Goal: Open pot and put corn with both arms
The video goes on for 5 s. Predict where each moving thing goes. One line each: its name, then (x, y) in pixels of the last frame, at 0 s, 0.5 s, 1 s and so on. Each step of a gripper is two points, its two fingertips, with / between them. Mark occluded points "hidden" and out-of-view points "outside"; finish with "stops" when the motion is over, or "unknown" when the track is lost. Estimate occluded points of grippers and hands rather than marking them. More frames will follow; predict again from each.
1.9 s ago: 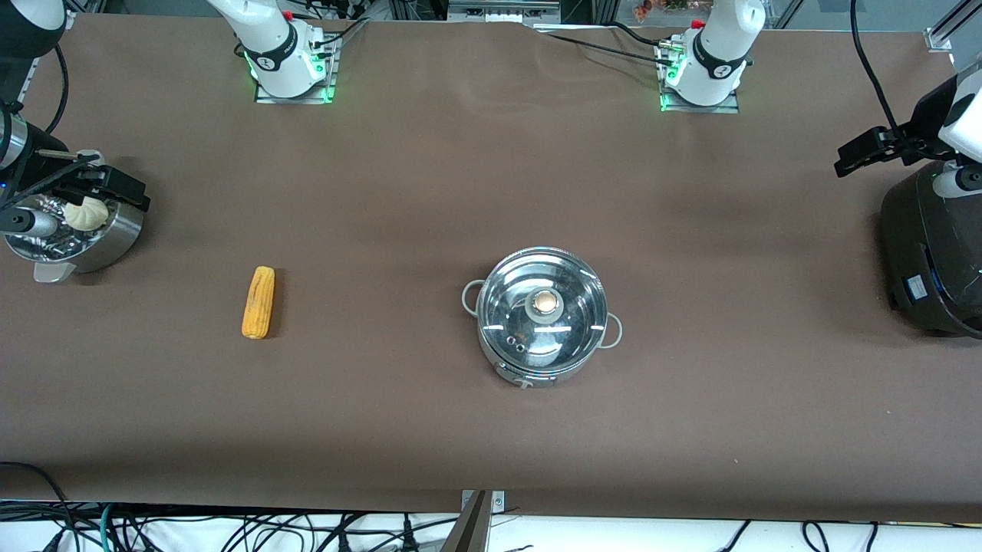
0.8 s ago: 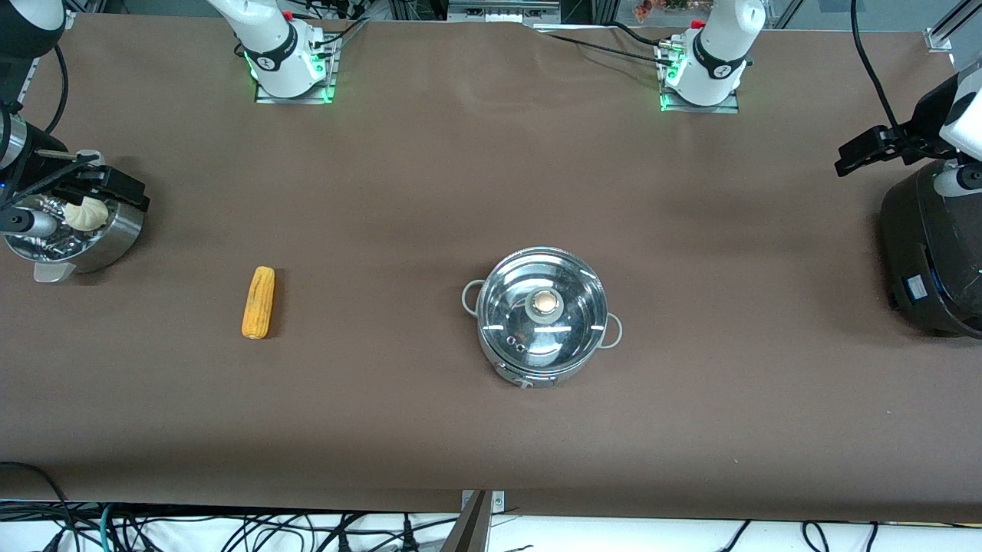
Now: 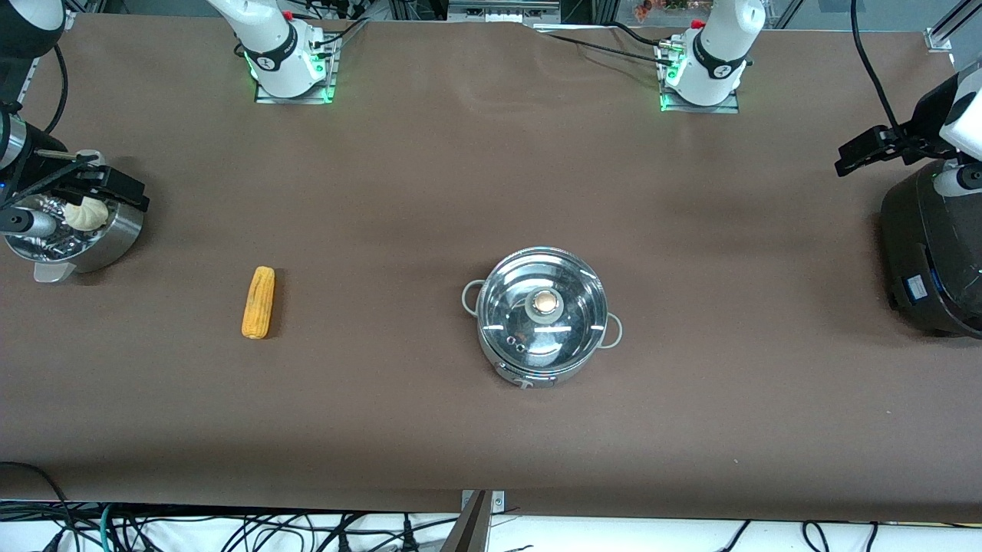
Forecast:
robot's left gripper: (840, 169)/(901, 158) (840, 169)/(901, 158) (838, 169)/(899, 158) (830, 173)/(890, 164) (761, 198)/(821, 195) (652, 229)/(706, 225) (583, 265)/(634, 256) (545, 291)/(595, 283) (525, 299)/(574, 298) (517, 298)/(564, 301) (518, 299)/(562, 302)
robot's right gripper: (83, 200)/(143, 206) (80, 200)/(140, 206) (95, 214)/(153, 220) (130, 251)/(182, 257) (188, 304)/(234, 307) (217, 316)/(259, 318) (233, 312)/(273, 314) (240, 309)/(279, 311) (232, 310)/(270, 311) (240, 310)/(272, 310) (249, 309)/(265, 308)

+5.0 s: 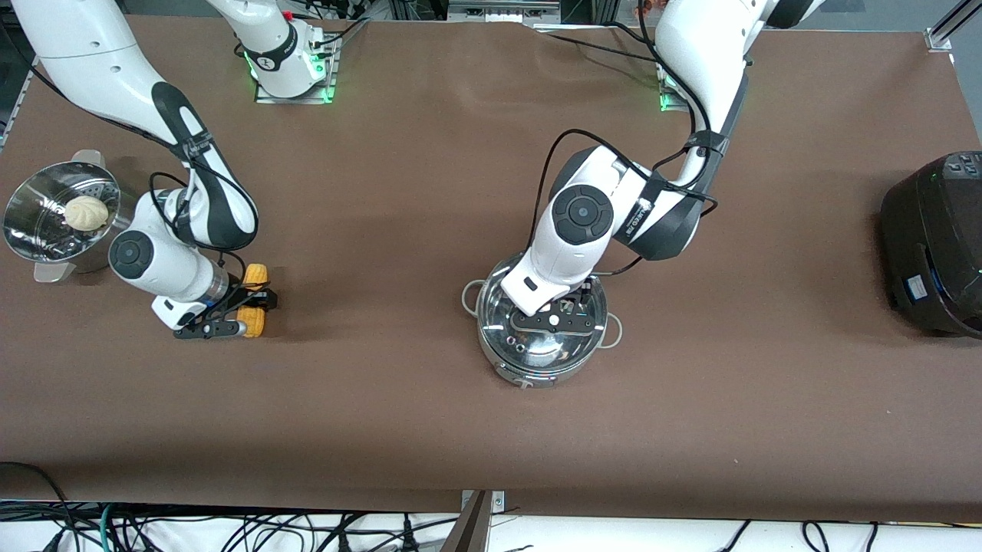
yellow corn cob: (253, 301) (244, 298) (277, 291) (305, 283) (395, 262) (479, 258) (527, 266) (533, 276) (535, 284) (536, 300) (539, 315)
glass pot lid with knob: (542, 308) (542, 308) (552, 303) (605, 290) (693, 297) (739, 296) stops
robot's left gripper: (518, 299)/(562, 302) (529, 302)/(554, 305) (537, 292)/(562, 295) (596, 279)/(624, 281) (689, 292)/(716, 294) (735, 289)/(760, 293) (734, 282)/(756, 285) (731, 284)/(752, 287) (732, 284)/(768, 288) (758, 263)/(802, 267) (796, 238)/(845, 242)
robot's right gripper: (249, 309)/(265, 308) (240, 308)/(258, 305) (292, 300)/(299, 299) (311, 299)/(314, 298) (400, 276)/(403, 276) (481, 275)/(484, 275) (534, 287)/(537, 286) (542, 295)/(546, 295) (536, 303)/(544, 302) (522, 306)/(552, 302) (507, 303)/(553, 298)

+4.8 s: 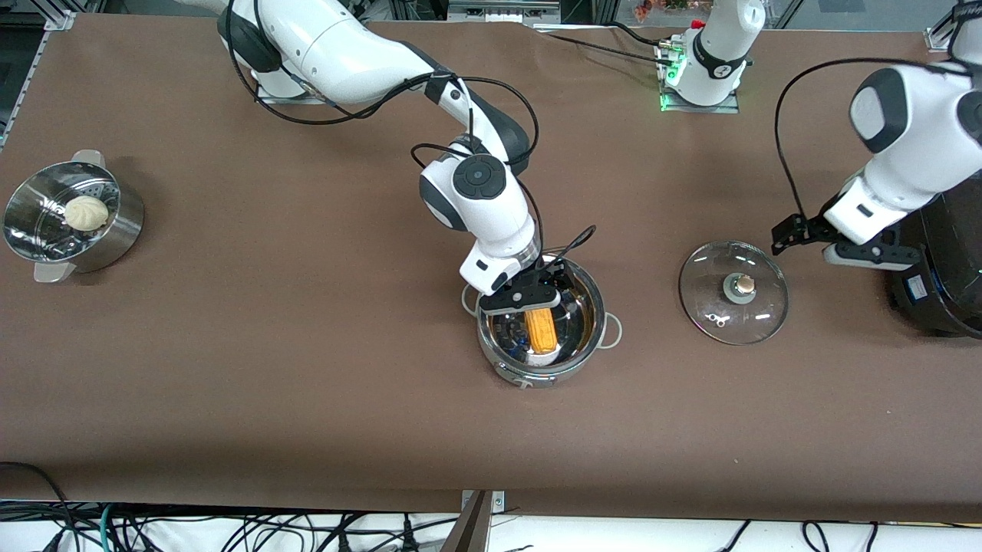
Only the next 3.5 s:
robot's left gripper: (775, 252)/(822, 256) (832, 217)/(886, 221) (869, 182)/(930, 186) (859, 182)/(921, 185) stops
robot's right gripper: (514, 304)/(559, 298) (468, 308)/(518, 306) (349, 307)/(403, 309) (208, 291)/(266, 302) (66, 246)/(125, 266) (70, 188)/(129, 205) (91, 172)/(151, 179) (95, 181)/(154, 185)

